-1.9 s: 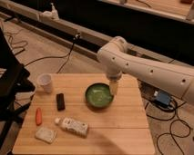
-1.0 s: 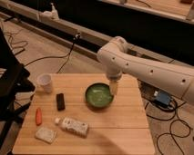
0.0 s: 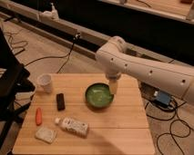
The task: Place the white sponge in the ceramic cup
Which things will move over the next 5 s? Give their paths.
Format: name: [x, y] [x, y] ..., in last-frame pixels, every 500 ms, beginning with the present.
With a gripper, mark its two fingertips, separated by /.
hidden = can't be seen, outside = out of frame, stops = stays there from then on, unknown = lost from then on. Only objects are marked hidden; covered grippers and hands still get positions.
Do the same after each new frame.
robot's right gripper: [114, 94]/[114, 74] [103, 97]/[103, 77] [87, 107]/[84, 86] [66, 121]/[61, 98] [62, 124]/[57, 101] [60, 129]/[56, 106] [48, 136]/[45, 114] [40, 145]/[38, 123] [40, 146]/[37, 125] [44, 144]/[42, 126] [44, 137]/[43, 131]

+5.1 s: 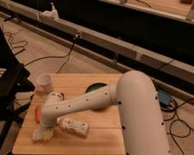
white sponge: [42, 134] [39, 119] [36, 92] [35, 87] [38, 79] [42, 77] [43, 78] [45, 76] [45, 77] [44, 79] [45, 79]
robot's right gripper: [44, 134]/[43, 131] [42, 120]/[41, 118] [39, 91]/[39, 90] [37, 86]/[37, 85] [42, 80]/[43, 79] [47, 78]/[47, 77] [48, 79]/[48, 78] [50, 77]/[51, 76] [48, 80]/[50, 74] [46, 86]/[50, 73] [44, 84]/[49, 71]

